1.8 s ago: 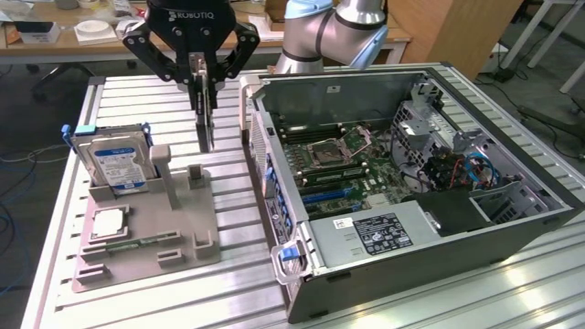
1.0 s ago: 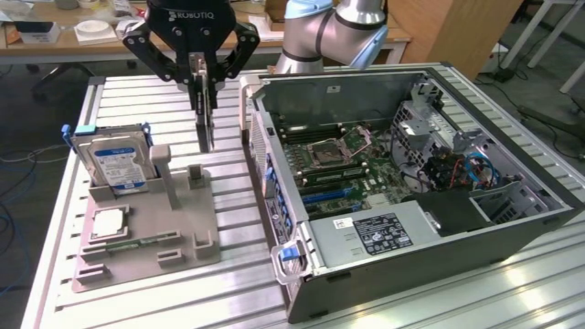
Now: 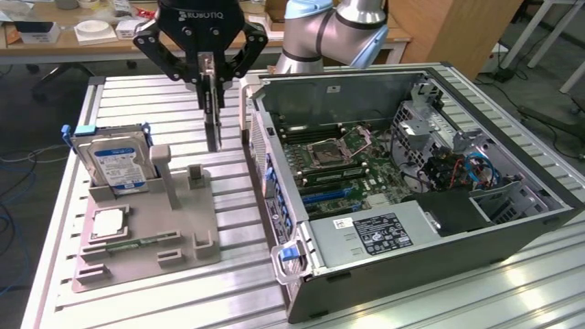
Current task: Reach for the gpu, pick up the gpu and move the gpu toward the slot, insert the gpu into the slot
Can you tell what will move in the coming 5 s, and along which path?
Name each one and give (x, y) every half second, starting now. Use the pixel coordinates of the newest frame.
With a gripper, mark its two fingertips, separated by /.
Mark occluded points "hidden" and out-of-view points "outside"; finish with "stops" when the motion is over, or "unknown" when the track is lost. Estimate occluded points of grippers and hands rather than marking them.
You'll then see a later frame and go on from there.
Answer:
graphics card: (211, 103) (229, 102) (247, 101) (265, 100) (282, 99) (299, 98) (314, 96) (331, 95) (346, 93) (359, 92) (365, 92)
gripper: (219, 106)/(205, 107) (233, 105)/(219, 106) (250, 104)/(237, 104) (266, 102)/(253, 103) (283, 101)/(270, 101) (299, 99)/(286, 100) (314, 98)/(302, 98) (329, 96)/(318, 97) (342, 95)/(331, 96) (355, 94)/(344, 95) (367, 93)/(356, 93)

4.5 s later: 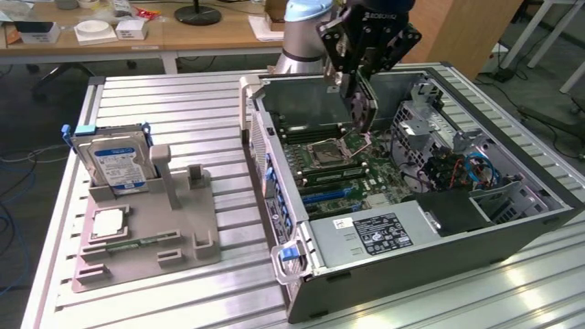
graphics card: (359, 92) (365, 92) (370, 91) (376, 90) (381, 90) (382, 90) (381, 90) (380, 89) (378, 89) stops
gripper: (355, 94)/(344, 95) (367, 93)/(356, 93) (377, 92)/(367, 92) stops

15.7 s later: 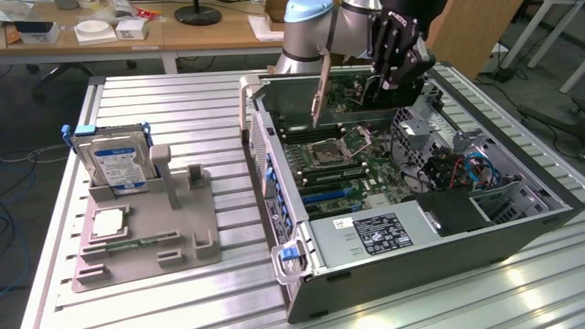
graphics card: (368, 91) (366, 96) (365, 101) (362, 108) (362, 109) (361, 111) (360, 114) (359, 116) (358, 118) (357, 120) (355, 122)
gripper: (374, 94)/(379, 101) (372, 98)/(377, 105) (371, 103)/(375, 110) (369, 108)/(373, 115) (368, 109)/(373, 117) (368, 112)/(372, 119) (367, 113)/(371, 120) (365, 115)/(370, 122) (364, 117)/(369, 124) (363, 121)/(368, 127) (362, 122)/(367, 129)

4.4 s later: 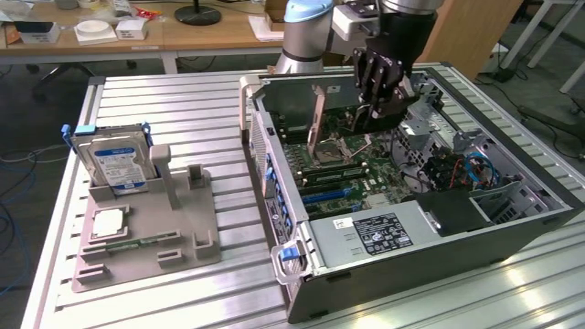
graphics card: (357, 120) (355, 122) (353, 124) (351, 127) (349, 129) (348, 132) (347, 134) (346, 136) (344, 139) (343, 141) (342, 143)
gripper: (363, 120)/(368, 127) (362, 121)/(368, 128) (357, 123)/(363, 130) (356, 127)/(361, 134) (355, 130)/(359, 137) (354, 132)/(359, 139) (353, 134)/(357, 141) (351, 136)/(355, 143) (350, 140)/(354, 147) (347, 142)/(351, 149) (346, 145)/(351, 152)

